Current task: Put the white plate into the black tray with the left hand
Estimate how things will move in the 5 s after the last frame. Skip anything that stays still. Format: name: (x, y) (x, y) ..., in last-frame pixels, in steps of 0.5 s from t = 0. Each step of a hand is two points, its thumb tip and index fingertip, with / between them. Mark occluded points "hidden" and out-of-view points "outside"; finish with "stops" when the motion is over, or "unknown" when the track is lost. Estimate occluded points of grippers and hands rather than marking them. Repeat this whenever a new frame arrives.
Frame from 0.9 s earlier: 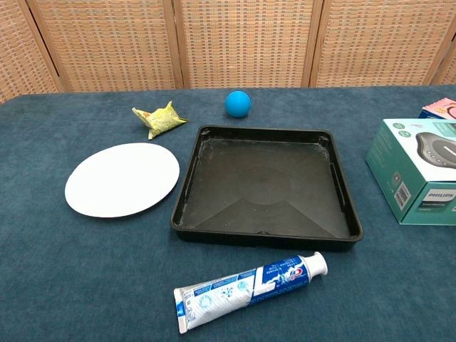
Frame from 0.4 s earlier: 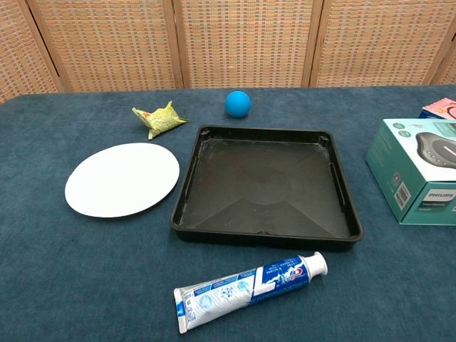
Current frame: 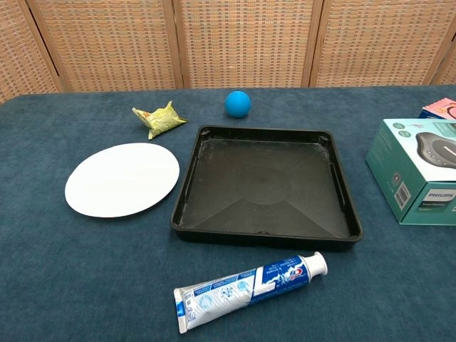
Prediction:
white plate: (123, 180) (123, 180) (123, 180) (123, 180) (123, 180) (123, 180) (124, 178) (127, 175) (128, 174) (130, 165) (133, 134)
left robot hand: outside (2, 196)/(26, 145) (47, 203)/(56, 172) (61, 214)/(71, 185) (72, 219)/(82, 191) (83, 219)/(93, 194) (90, 214)/(97, 195) (94, 202)/(100, 195) (95, 195)/(100, 194) (99, 174)/(104, 171) (103, 115)/(110, 113)

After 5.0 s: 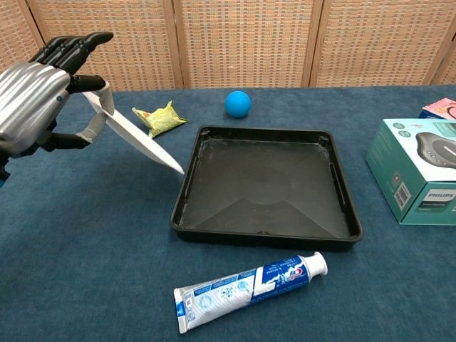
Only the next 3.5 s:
white plate: (133, 134) (157, 104) (212, 124) (261, 144) (267, 163) (270, 175) stops
left robot hand: (103, 115)/(110, 113) (130, 83)/(135, 81) (189, 101)/(195, 99) (242, 123)/(248, 120) (234, 156)/(264, 104) (220, 174)/(262, 90) (155, 172)/(190, 80) (39, 186)/(70, 89)

